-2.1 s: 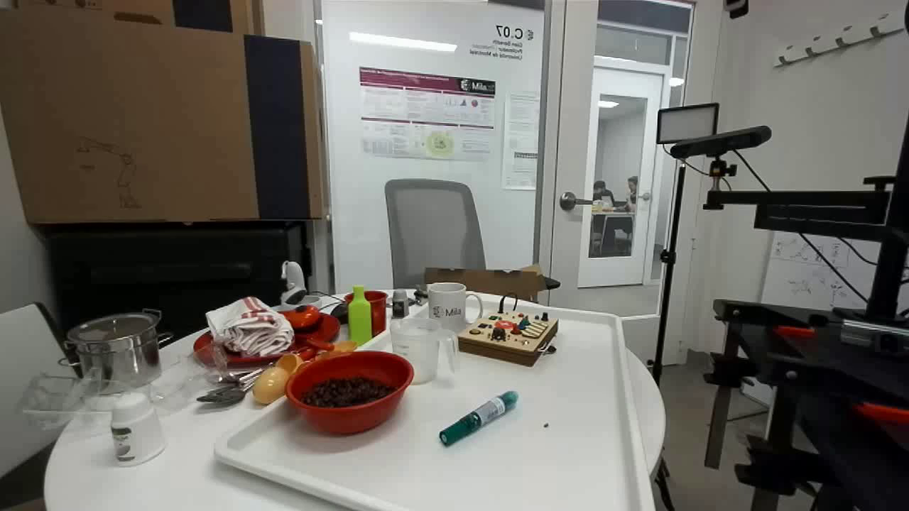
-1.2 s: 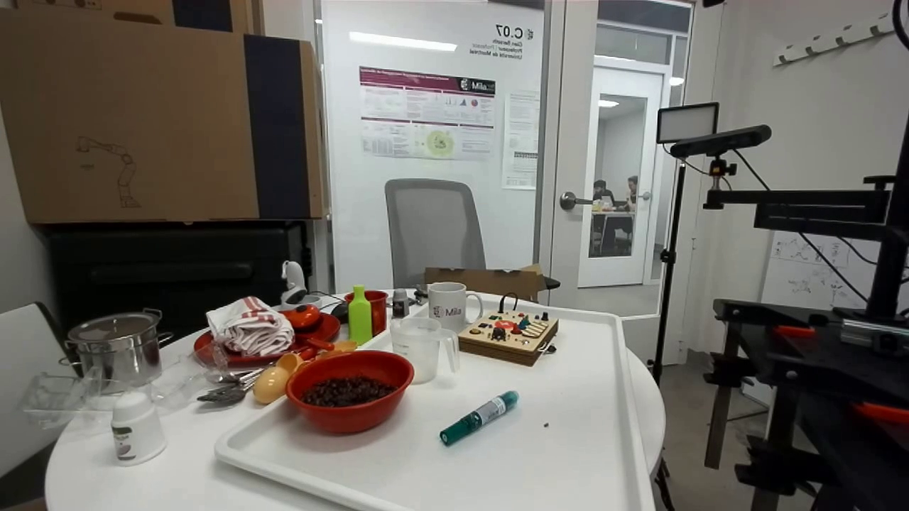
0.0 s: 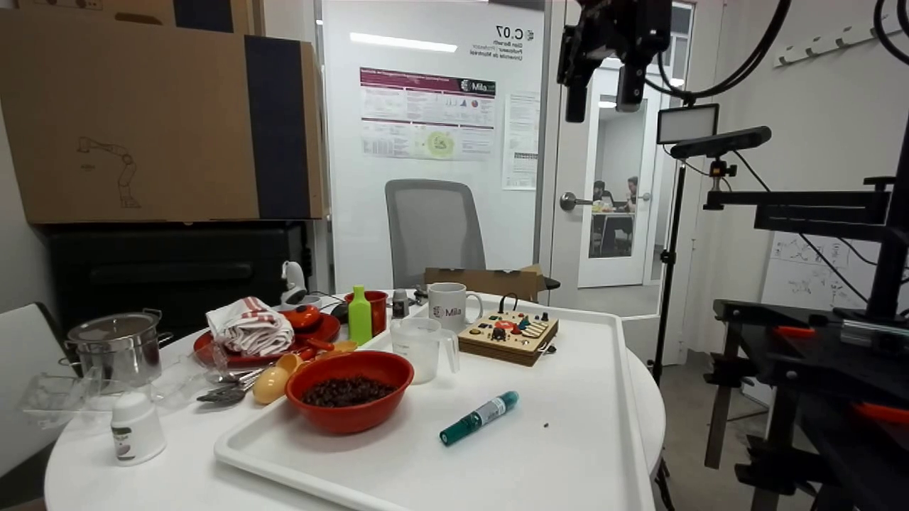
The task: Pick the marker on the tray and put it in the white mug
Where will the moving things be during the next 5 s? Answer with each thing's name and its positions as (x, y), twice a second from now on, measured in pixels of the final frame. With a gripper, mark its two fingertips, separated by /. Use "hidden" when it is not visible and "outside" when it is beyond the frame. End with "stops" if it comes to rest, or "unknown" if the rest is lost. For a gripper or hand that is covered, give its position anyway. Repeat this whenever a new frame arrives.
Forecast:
gripper: (576, 122)/(624, 113) (550, 159)/(603, 152) (509, 174)/(571, 178) (479, 267)/(573, 281) (452, 324)/(528, 341) (456, 353)/(517, 372) (454, 353)/(514, 373) (449, 393)/(510, 416) (431, 407)/(480, 437) (435, 415)/(479, 447) (440, 429)/(464, 449)

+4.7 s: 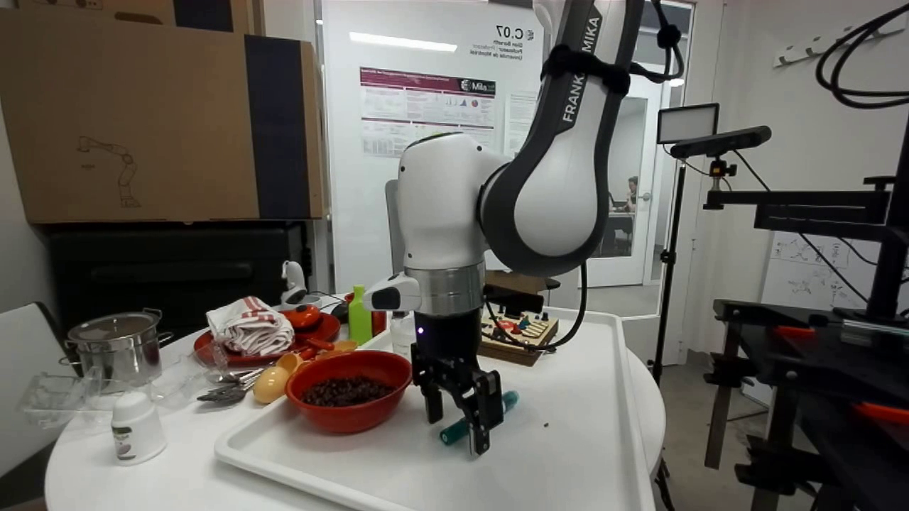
green marker: (479, 417) (479, 417) (465, 410) (449, 391) (431, 337) (426, 318) (420, 299) (416, 280) (415, 262) (417, 252) (422, 248)
gripper: (437, 420)/(478, 451) (440, 430)/(455, 443) (441, 433)/(450, 440) (409, 404)/(417, 411) (387, 336)/(394, 341) (375, 292)/(379, 297) (381, 266)/(382, 270) (381, 270)/(381, 274) (388, 247)/(385, 250) (394, 207)/(388, 209) (408, 221)/(403, 223)

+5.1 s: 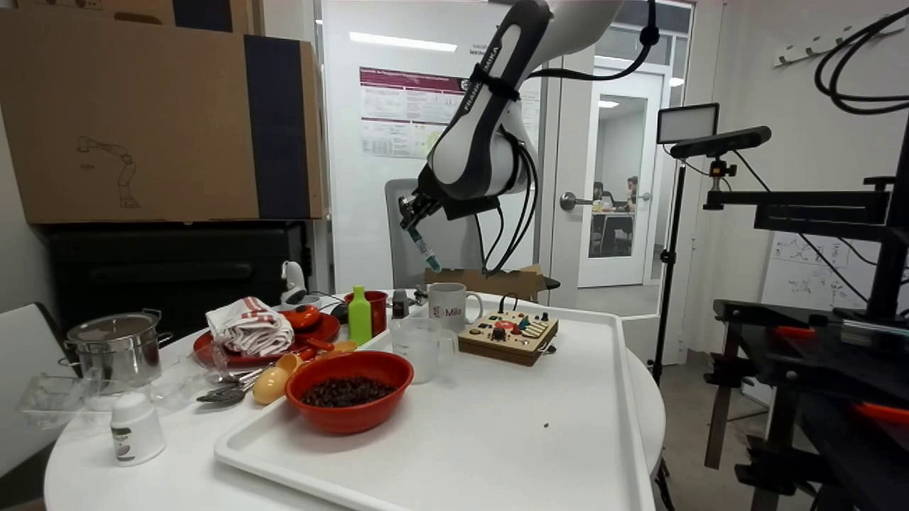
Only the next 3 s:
green marker: (423, 247) (428, 257) (433, 267) (438, 281) (445, 298) stops
gripper: (410, 225)/(404, 227) (414, 228)/(408, 230) (425, 240)/(419, 242) (441, 251)/(423, 256) (444, 241)/(411, 249) (392, 185)/(360, 192) (382, 170)/(356, 177)

